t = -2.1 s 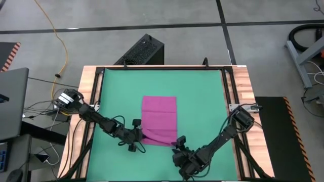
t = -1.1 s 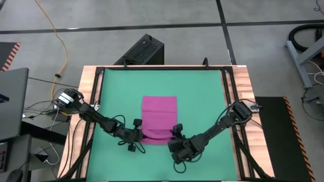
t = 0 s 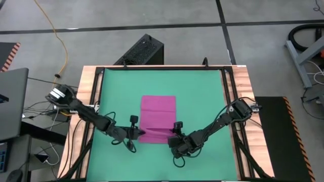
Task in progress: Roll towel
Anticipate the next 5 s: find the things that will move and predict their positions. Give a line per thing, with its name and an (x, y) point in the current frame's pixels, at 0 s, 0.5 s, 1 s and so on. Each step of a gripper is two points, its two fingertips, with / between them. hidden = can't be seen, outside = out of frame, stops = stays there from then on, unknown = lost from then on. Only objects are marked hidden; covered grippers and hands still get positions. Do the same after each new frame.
magenta towel: (157, 119) (161, 116) (162, 116) (162, 116) (162, 116) (162, 117) (161, 117) (161, 116) (160, 117) (160, 117) (165, 119)
robot's right gripper: (170, 137)/(170, 130) (170, 136)/(170, 128) (169, 147)/(168, 139) (170, 145)/(168, 137) (172, 141)/(171, 134) (171, 144)/(170, 136) (171, 143)/(170, 135) (175, 139)/(175, 133) (174, 138)/(174, 137) (173, 140)/(173, 140) (173, 143)/(173, 143)

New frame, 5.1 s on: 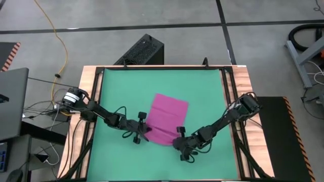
magenta towel: (166, 120) (166, 121) (166, 121) (165, 121) (165, 122) (165, 122) (165, 121) (162, 122) (159, 123) (157, 123) (156, 123)
robot's left gripper: (150, 130)/(150, 130) (150, 131)/(150, 131) (149, 134)/(149, 134) (149, 130)/(149, 130) (159, 133)/(159, 133) (165, 135)/(165, 135) (163, 136)/(163, 136) (161, 139)/(161, 139) (161, 139)/(161, 139) (153, 131)/(153, 131) (141, 146)/(141, 146)
robot's right gripper: (173, 145)/(173, 145) (174, 140)/(174, 139) (171, 143)/(171, 143) (173, 143)/(173, 143) (173, 143)/(173, 143) (174, 145)/(174, 145) (174, 140)/(174, 140) (176, 135)/(176, 135) (174, 134)/(174, 133) (173, 135)/(173, 135) (171, 135)/(171, 134)

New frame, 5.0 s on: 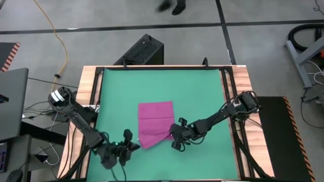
robot's left gripper: (141, 146)/(141, 146) (142, 145)/(140, 150) (143, 148)/(142, 153) (143, 146)/(142, 150) (145, 146)/(144, 151) (147, 144)/(146, 148) (146, 143)/(146, 146) (145, 148)/(145, 148) (144, 144)/(144, 144) (143, 141)/(143, 141) (143, 140)/(143, 140)

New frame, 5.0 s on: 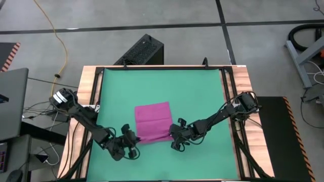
robot's left gripper: (143, 140)/(143, 140) (141, 136)/(141, 136) (141, 138)/(141, 138) (140, 138)/(140, 138) (140, 139)/(140, 139) (140, 139)/(140, 139) (140, 139)/(140, 139) (138, 144)/(138, 144) (137, 140)/(137, 142) (146, 139)/(146, 139) (143, 141)/(143, 141)
robot's right gripper: (171, 137)/(171, 137) (171, 137)/(171, 137) (171, 137)/(171, 137) (170, 135)/(170, 133) (169, 133)/(170, 131) (171, 128)/(172, 126) (163, 135)/(163, 135) stops

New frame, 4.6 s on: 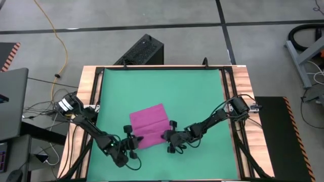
robot's left gripper: (144, 138)/(144, 138) (143, 141)/(143, 141) (140, 140)/(140, 140) (139, 138)/(139, 138) (138, 138)/(138, 138) (137, 137)/(137, 137) (135, 141)/(135, 141) (136, 142)/(134, 148) (140, 141)/(138, 147) (137, 134)/(136, 141) (136, 135)/(136, 135)
robot's right gripper: (163, 137)/(163, 137) (162, 137)/(162, 136) (161, 137)/(161, 132) (164, 145)/(162, 137) (166, 139)/(165, 132) (167, 133)/(167, 132) (167, 132)/(167, 132) (167, 132)/(167, 132) (167, 133)/(167, 132) stops

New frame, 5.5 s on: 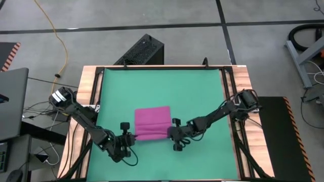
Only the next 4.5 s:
magenta towel: (153, 123) (153, 121) (154, 120) (153, 118) (151, 117) (149, 115) (146, 113) stops
robot's left gripper: (138, 137)/(138, 137) (139, 133)/(139, 133) (140, 129)/(140, 129) (141, 127)/(141, 127) (140, 126)/(140, 127) (137, 124)/(137, 124) (136, 125)/(136, 126) (133, 126)/(133, 128) (136, 126)/(136, 126) (142, 122)/(142, 122)
robot's right gripper: (168, 137)/(168, 137) (166, 136)/(167, 136) (167, 132)/(167, 132) (166, 131)/(166, 131) (164, 126)/(165, 125) (163, 119)/(163, 119) stops

